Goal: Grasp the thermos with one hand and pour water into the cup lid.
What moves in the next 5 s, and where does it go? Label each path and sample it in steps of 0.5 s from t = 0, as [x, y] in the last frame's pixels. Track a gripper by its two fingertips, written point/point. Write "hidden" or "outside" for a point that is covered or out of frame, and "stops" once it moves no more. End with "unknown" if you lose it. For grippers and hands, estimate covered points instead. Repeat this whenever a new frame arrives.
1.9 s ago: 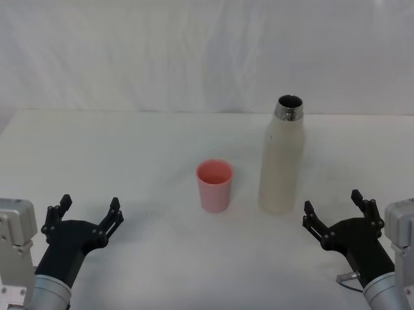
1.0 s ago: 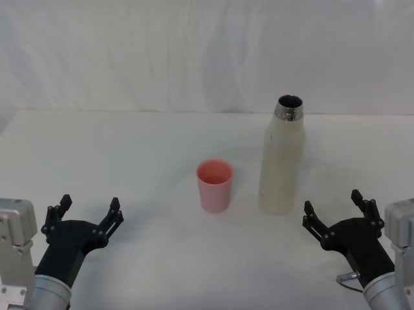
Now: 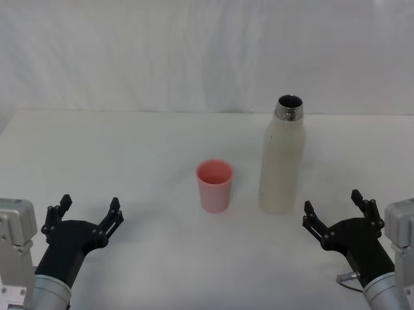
robot's right gripper: [310, 204]/[355, 195] [303, 198]/[347, 189] [299, 197]/[341, 188] [292, 192]/[331, 183] [279, 187]/[317, 176] [278, 181]/[315, 170] [270, 178]/[306, 167] [266, 174]/[303, 161] [266, 170]/[302, 158] [265, 168]/[301, 157] [265, 164]/[302, 153]

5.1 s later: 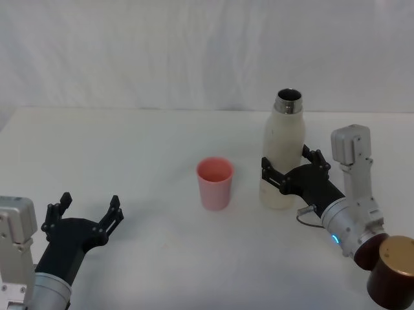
cream thermos bottle: [283, 151] [284, 152] [284, 153] [285, 154] [285, 153] [288, 151] [299, 142] [309, 136] [308, 139] [302, 142] [296, 143]
robot's right gripper: [265, 163]/[302, 152] [263, 162]/[299, 151] [264, 161]/[300, 151] [265, 161]/[299, 151] [265, 161]/[300, 151] [267, 157]/[302, 147] [279, 148]/[316, 136] [288, 147]/[325, 130] [288, 152]/[324, 130] [283, 157]/[317, 132] [279, 160]/[309, 132]

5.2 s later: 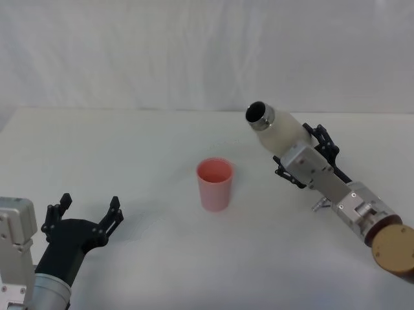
cream thermos bottle: [294, 143] [288, 141] [285, 144] stops
robot's right gripper: [276, 159]/[305, 131] [271, 160]/[297, 130] [271, 164]/[293, 132] [274, 165]/[292, 132] [274, 163]/[290, 130] [273, 164]/[287, 130] [276, 165]/[288, 131] [276, 165]/[285, 130] stops

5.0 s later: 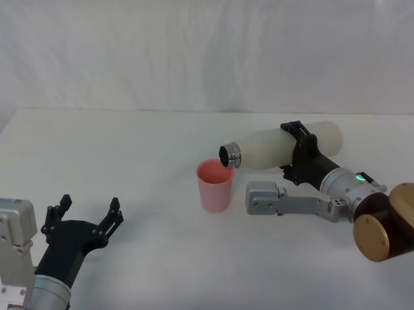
cream thermos bottle: [283, 145] [283, 144] [283, 143] [283, 142] [284, 142] [284, 141] [285, 139] [285, 138] stops
robot's right gripper: [278, 164]/[284, 130] [279, 162]/[283, 128] [280, 161]/[283, 127] [281, 161]/[282, 127] [281, 160]/[282, 126] [282, 159]/[283, 125] [283, 157]/[284, 123] [283, 155]/[284, 122] [282, 156]/[283, 122] [282, 155]/[283, 122] [281, 154]/[285, 119]

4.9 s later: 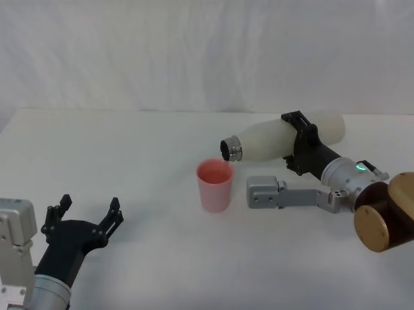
cream thermos bottle: [285, 136] [287, 130] [292, 125] [299, 126] [295, 128] [290, 130] [287, 135] [286, 138] [285, 142] [286, 144] [287, 146]
robot's right gripper: [281, 154]/[284, 120] [280, 148]/[294, 113] [281, 141]/[306, 110] [283, 139]/[315, 114] [281, 138]/[316, 121] [270, 143]/[304, 129] [266, 147]/[300, 136] [266, 148]/[300, 137] [265, 153]/[298, 142] [266, 155]/[299, 144] [268, 156]/[301, 145]

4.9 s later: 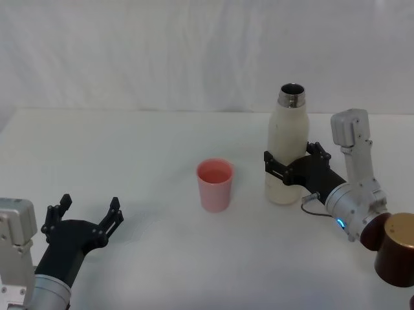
cream thermos bottle: [287, 145] [288, 146] [288, 147] [289, 148] [289, 149] [289, 149] [293, 148] [294, 148] [294, 149] stops
robot's right gripper: [267, 156]/[301, 145] [268, 157]/[301, 146] [268, 158]/[301, 147] [267, 158]/[302, 147] [267, 158]/[302, 147] [267, 158]/[302, 147] [272, 160]/[307, 149] [275, 161]/[310, 150] [278, 166]/[313, 154] [288, 170]/[324, 158] [297, 182]/[333, 170]

